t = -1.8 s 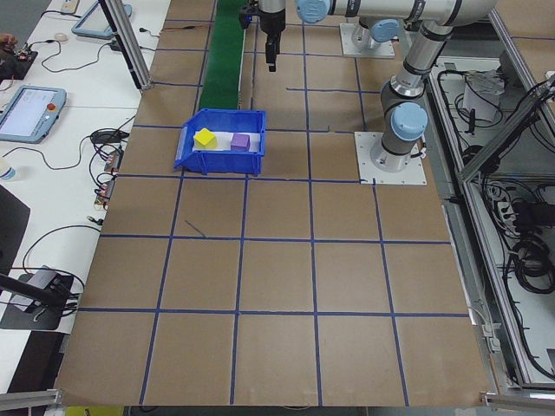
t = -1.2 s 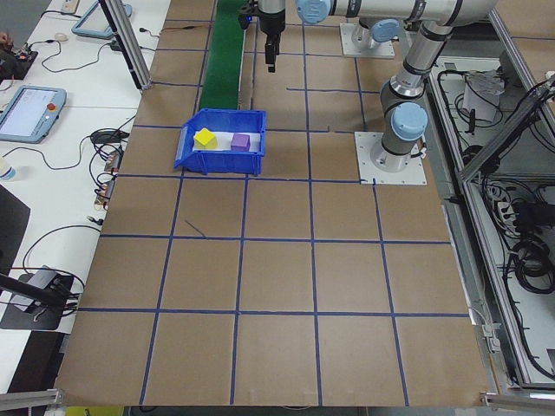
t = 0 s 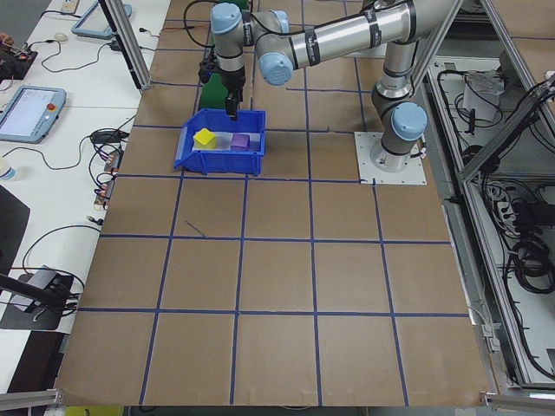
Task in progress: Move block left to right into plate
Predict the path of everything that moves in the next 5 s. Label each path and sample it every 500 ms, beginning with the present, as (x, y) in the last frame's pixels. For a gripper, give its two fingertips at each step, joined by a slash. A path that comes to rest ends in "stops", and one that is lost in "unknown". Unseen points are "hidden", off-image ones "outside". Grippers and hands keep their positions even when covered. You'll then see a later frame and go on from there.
purple cube: (240, 143) (240, 143) (240, 143) (240, 143) (240, 143) (233, 131) (224, 108) (220, 85) (221, 93) (222, 91) (223, 87)
robot's left gripper: (234, 118)/(240, 101) (232, 136)/(237, 118) (240, 145)/(244, 127) (244, 149)/(248, 134) (243, 146)/(244, 141) (229, 122)/(231, 117) (226, 82)/(228, 78) (223, 87)/(226, 81) (222, 99)/(230, 82) (219, 97)/(227, 81) (208, 101)/(215, 86)

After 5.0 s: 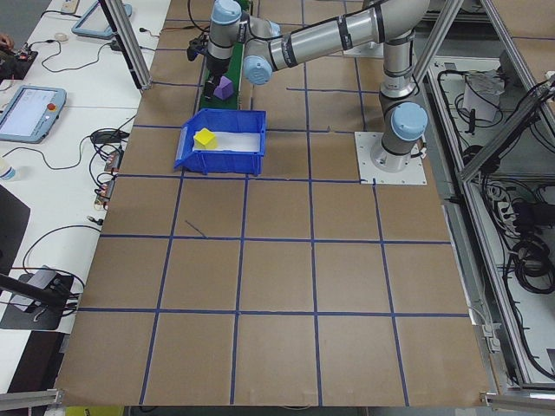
purple cube: (223, 88) (224, 83) hidden hidden hidden (226, 61) (226, 57) (226, 53) (228, 49) hidden hidden
yellow cube: (205, 140) (205, 140) (205, 140) (205, 140) (205, 140) (204, 140) (204, 140) (202, 136) (193, 92) (204, 84) (215, 77)
robot's left gripper: (208, 100)/(216, 85) (203, 127)/(209, 110) (203, 139)/(212, 123) (202, 144)/(215, 129) (203, 146)/(217, 132) (202, 147)/(216, 133) (205, 145)/(213, 137) (198, 137)/(206, 130) (193, 92)/(202, 86) (208, 78)/(217, 71) (220, 88)/(229, 79)
robot's right gripper: outside outside outside outside outside outside outside outside outside outside (233, 7)/outside

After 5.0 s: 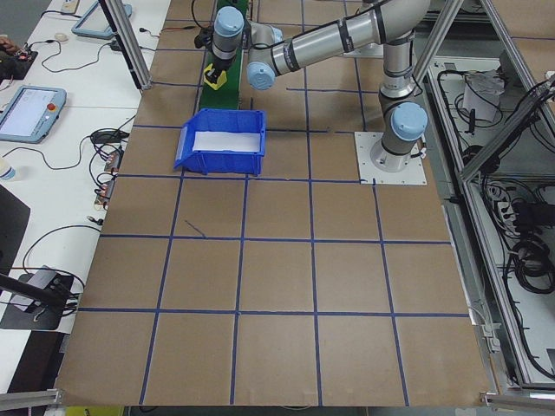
yellow cube: (215, 77) (217, 80) (219, 83) (221, 82) (221, 77) (222, 72) (223, 66) (224, 61) (224, 56) (225, 52) (225, 47)
robot's left gripper: (220, 87)/(228, 79) (215, 94)/(230, 81) (216, 90)/(231, 77) (241, 82)/(255, 68) (257, 81)/(266, 64) (265, 84)/(265, 67) (264, 83)/(264, 66) (264, 80)/(265, 63) stops
robot's right gripper: (233, 6)/outside (231, 8)/(235, 3) (232, 8)/(235, 4) (232, 9)/(234, 5) (232, 13)/(235, 8) (232, 16)/(234, 11) (230, 20)/(232, 16) (232, 21)/(233, 19) (232, 5)/(233, 2) outside outside

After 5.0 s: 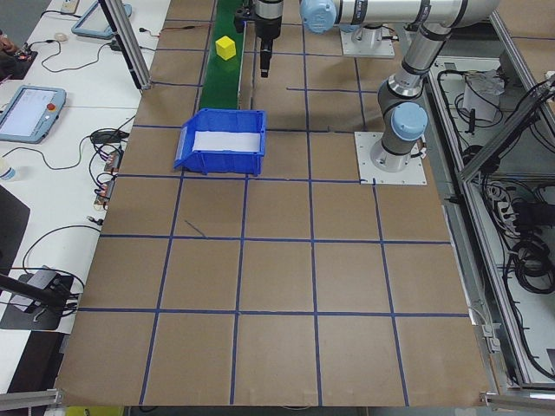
yellow cube: (225, 48) (226, 43) (227, 39) (227, 35) (228, 30) (228, 26) (229, 23) (230, 19) stops
robot's right gripper: outside outside outside outside outside (233, 4)/outside (230, 10)/(231, 3) (231, 14)/(232, 7) (231, 17)/(232, 10) (232, 19)/(233, 12) (234, 21)/(234, 17)

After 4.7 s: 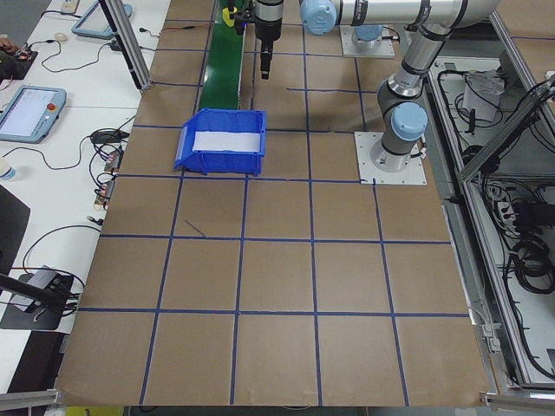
yellow cube: (231, 16) (232, 15) (233, 14) (233, 10) (232, 5) hidden hidden hidden hidden hidden hidden
robot's right gripper: (232, 19)/(233, 12) (234, 21)/(235, 18) (236, 18)/(236, 18) (236, 14)/(236, 13) (236, 2)/(236, 1) outside outside outside outside outside outside

